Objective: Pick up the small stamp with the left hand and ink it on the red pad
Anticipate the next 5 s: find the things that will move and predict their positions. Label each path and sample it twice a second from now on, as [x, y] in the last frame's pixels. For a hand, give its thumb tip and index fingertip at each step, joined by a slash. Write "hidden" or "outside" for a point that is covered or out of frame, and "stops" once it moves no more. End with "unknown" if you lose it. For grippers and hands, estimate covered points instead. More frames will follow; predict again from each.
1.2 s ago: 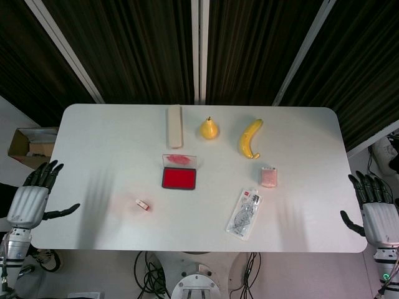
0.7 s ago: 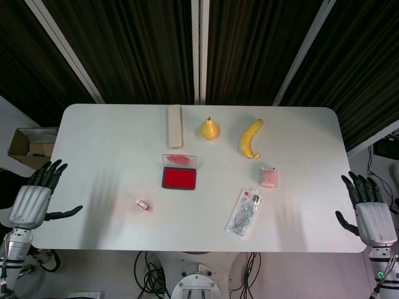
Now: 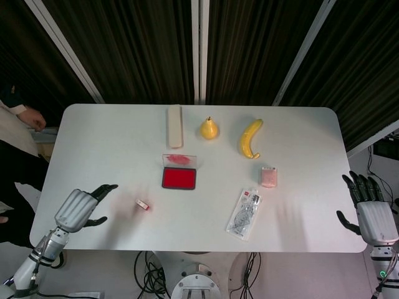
small white and red stamp: [142, 204] [142, 204] [142, 204] [142, 205] [142, 205] [146, 204] [164, 194] [183, 181] [182, 177] [176, 179] [158, 182]
left robot hand: [106, 219]/[117, 186] [135, 220]/[153, 195] [139, 215]/[153, 197] [139, 212]/[147, 201] [142, 210]/[146, 202] [147, 207]/[150, 200] [166, 198]/[169, 189] [185, 186]/[187, 176] [185, 182]/[187, 173] [179, 183]/[179, 174] [160, 187]/[159, 177]
right robot hand: [338, 212]/[343, 176] [342, 213]/[348, 177] [346, 213]/[353, 176] [346, 212]/[354, 176] [345, 213]/[352, 177] [345, 213]/[352, 177] [347, 213]/[354, 177] [350, 213]/[358, 177] [351, 213]/[359, 177] [348, 214]/[356, 178] [346, 214]/[353, 178]
human hand: [37, 130]/[42, 129] [29, 146]/[34, 145] [20, 156]/[25, 155] [23, 147]/[28, 147] [29, 145]/[34, 144] [25, 167]/[30, 166] [19, 171]/[24, 171] [27, 146]/[31, 147] [33, 135]/[37, 136] [34, 136]/[38, 137] [31, 141]/[35, 143]

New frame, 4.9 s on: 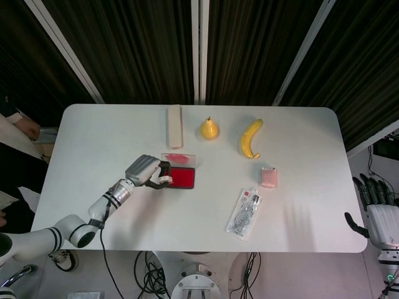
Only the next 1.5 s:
small white and red stamp: [165, 179] [128, 193] stops
left robot hand: [168, 184]/[166, 174] [131, 197]/[130, 189] [131, 199]/[132, 191] [131, 199]/[136, 188]
human hand: [32, 138]/[36, 140] [26, 154]/[30, 154] [27, 160]/[32, 159] [30, 157]/[35, 156]

